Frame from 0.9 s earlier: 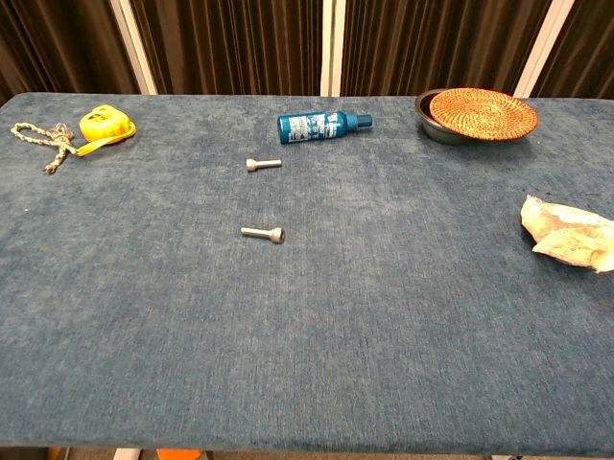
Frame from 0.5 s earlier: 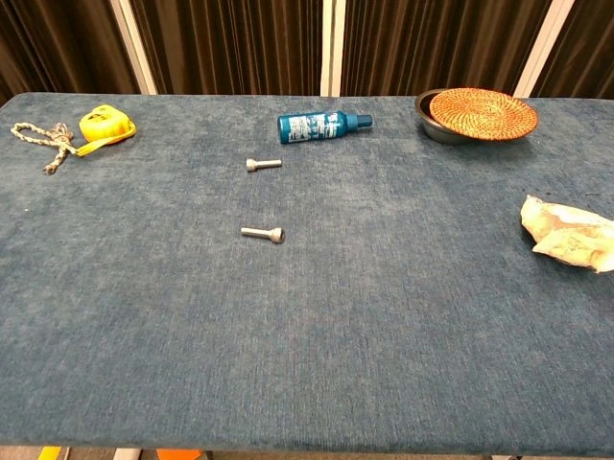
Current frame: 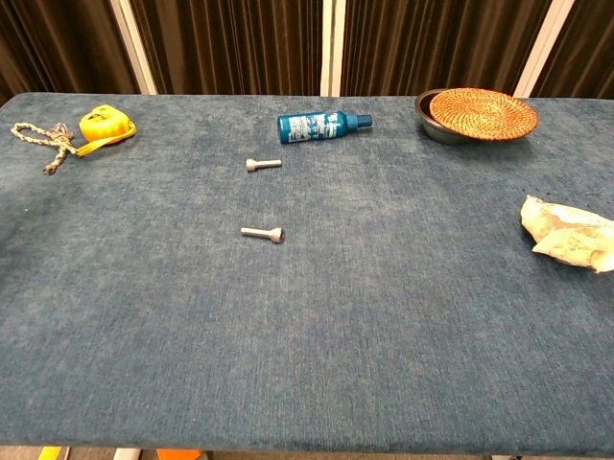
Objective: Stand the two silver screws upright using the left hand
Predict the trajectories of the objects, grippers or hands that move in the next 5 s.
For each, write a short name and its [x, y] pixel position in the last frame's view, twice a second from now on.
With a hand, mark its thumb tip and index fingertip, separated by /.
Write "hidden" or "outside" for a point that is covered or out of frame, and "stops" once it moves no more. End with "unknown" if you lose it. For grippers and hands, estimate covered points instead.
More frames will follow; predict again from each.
silver screw: [262, 165] [262, 165] [262, 165] [262, 166] [262, 170] [260, 172] [260, 172] [267, 172] [284, 169] stops
left robot hand: outside [165, 130]/[199, 86] [226, 158]/[239, 131] [272, 178]/[268, 162] [277, 184]/[275, 171] [268, 185]/[274, 174] [273, 182]/[275, 173] [281, 173]/[280, 166] [286, 158]/[283, 151] [287, 158]/[281, 151] [292, 154]/[283, 149]

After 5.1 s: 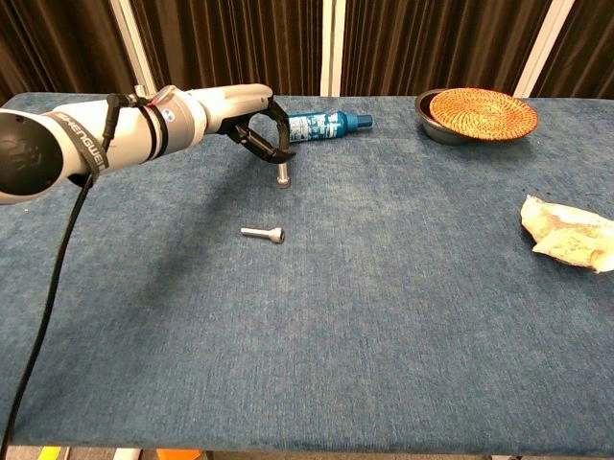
silver screw: [265, 234] [265, 234] [265, 234] [265, 234] [265, 234] [264, 235] [246, 224] [233, 213] [233, 209] [235, 211] [237, 211]
left robot hand: [293, 153]/[284, 149] [252, 139]/[255, 126] [227, 222]/[236, 203] [236, 239]/[251, 219] [245, 241]/[254, 225] [248, 239]/[252, 229] [230, 221]/[235, 212] [218, 207]/[223, 198] [220, 201]/[225, 193] [224, 204]/[229, 196] [227, 207]/[240, 195]

